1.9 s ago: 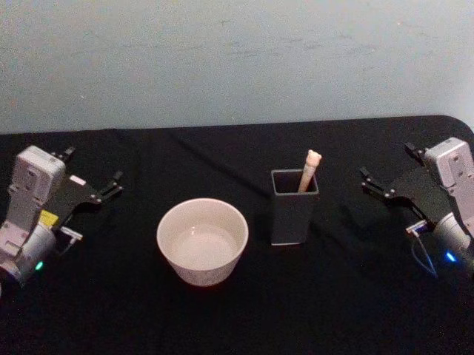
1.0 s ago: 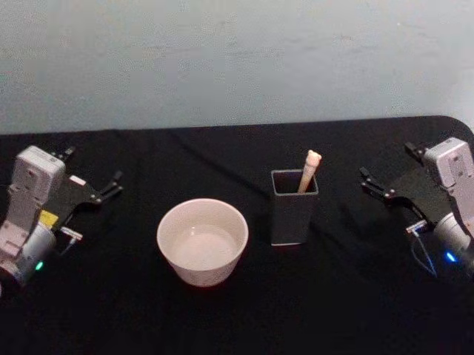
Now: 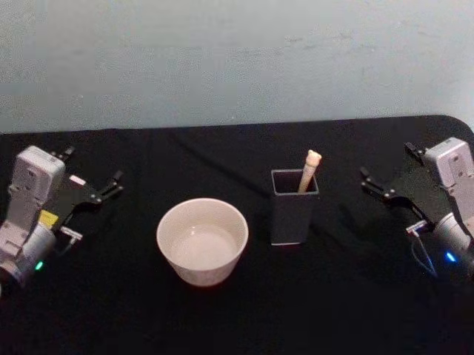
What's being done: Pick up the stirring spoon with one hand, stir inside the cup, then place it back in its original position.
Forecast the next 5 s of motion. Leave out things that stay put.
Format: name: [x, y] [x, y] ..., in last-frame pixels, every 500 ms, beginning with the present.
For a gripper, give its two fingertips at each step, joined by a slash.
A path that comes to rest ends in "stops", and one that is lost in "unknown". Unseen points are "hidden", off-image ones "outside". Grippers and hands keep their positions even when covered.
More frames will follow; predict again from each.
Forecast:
metal spoon with cream handle: [302, 191] [302, 191] [302, 191] [302, 191] [302, 191] [302, 191] [302, 191] [302, 191] [301, 187] [303, 164] [304, 142]
robot's right gripper: [366, 172]/[409, 148] [366, 172]/[409, 148] [361, 171]/[403, 147] [335, 190]/[368, 164] [304, 181]/[335, 157] [287, 171]/[318, 149] [288, 171]/[319, 149] [293, 166]/[313, 152] [301, 162]/[308, 157] [301, 160]/[308, 155] [300, 128]/[307, 122]

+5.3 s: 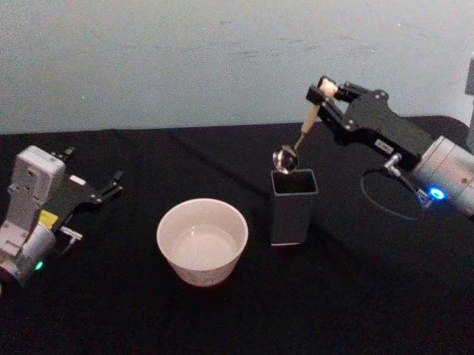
metal spoon with cream handle: [305, 128] [267, 149] [229, 171] [204, 191] [201, 203] [209, 208] [218, 219] [203, 227] [201, 213] [207, 211] [201, 223]
robot's right gripper: [315, 90]/[323, 83] [270, 92]/[277, 84] [217, 136]/[223, 127] [195, 166]/[201, 157] [189, 178]/[195, 169] [201, 177]/[206, 167] [212, 194]/[217, 184] [188, 208]/[193, 197] [192, 182]/[197, 172] [210, 178]/[216, 169] [204, 206]/[209, 196]

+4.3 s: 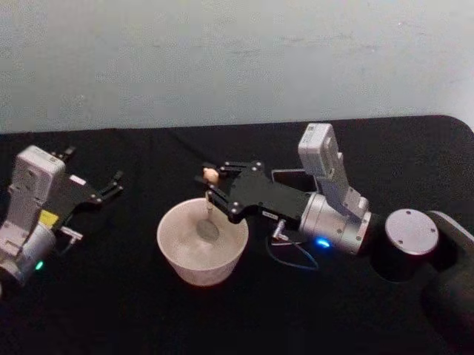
metal spoon with cream handle: [210, 206] [204, 218] [198, 230] [202, 206] [221, 214] [202, 223] [197, 214] [208, 206] [214, 207] [204, 206] [197, 204]
robot's right gripper: [201, 179]/[207, 170] [213, 196]/[218, 186] [189, 202]/[194, 191] [194, 178]/[200, 169] [213, 187]/[219, 178] [191, 207]/[197, 197] [189, 179]/[195, 170] [197, 175]/[204, 166] [213, 189]/[219, 180] [186, 204]/[192, 194] [191, 174]/[197, 165]

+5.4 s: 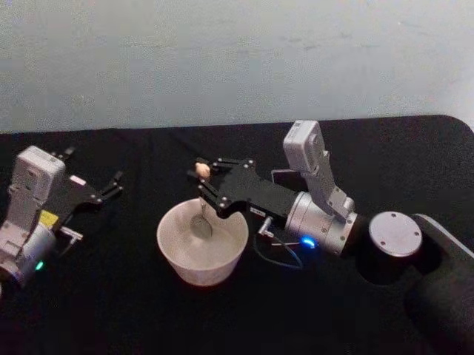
metal spoon with cream handle: [202, 203] [202, 203] [215, 159] [255, 115] [292, 122] [306, 132] [304, 149] [300, 168] [297, 183] [297, 190] [298, 193]
robot's right gripper: [193, 173]/[199, 165] [194, 174]/[200, 165] [212, 126]/[219, 117] [259, 78]/[267, 69] [299, 84]/[308, 76] [310, 97]/[318, 89] [306, 115]/[314, 107] [299, 135]/[307, 128] [296, 150]/[305, 145] [296, 158]/[304, 153] [298, 164]/[306, 159]

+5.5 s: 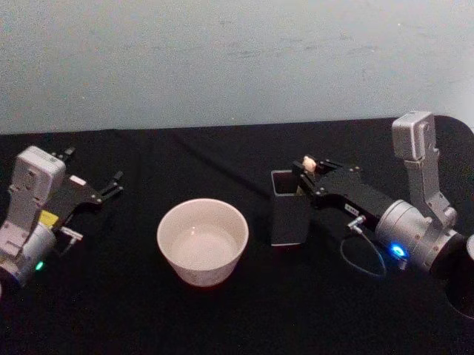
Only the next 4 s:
robot's right gripper: [299, 166]/[307, 161] [298, 166]/[307, 161] [289, 170]/[314, 156] [284, 169]/[320, 148] [329, 110]/[374, 93] [331, 171]/[371, 152] stops

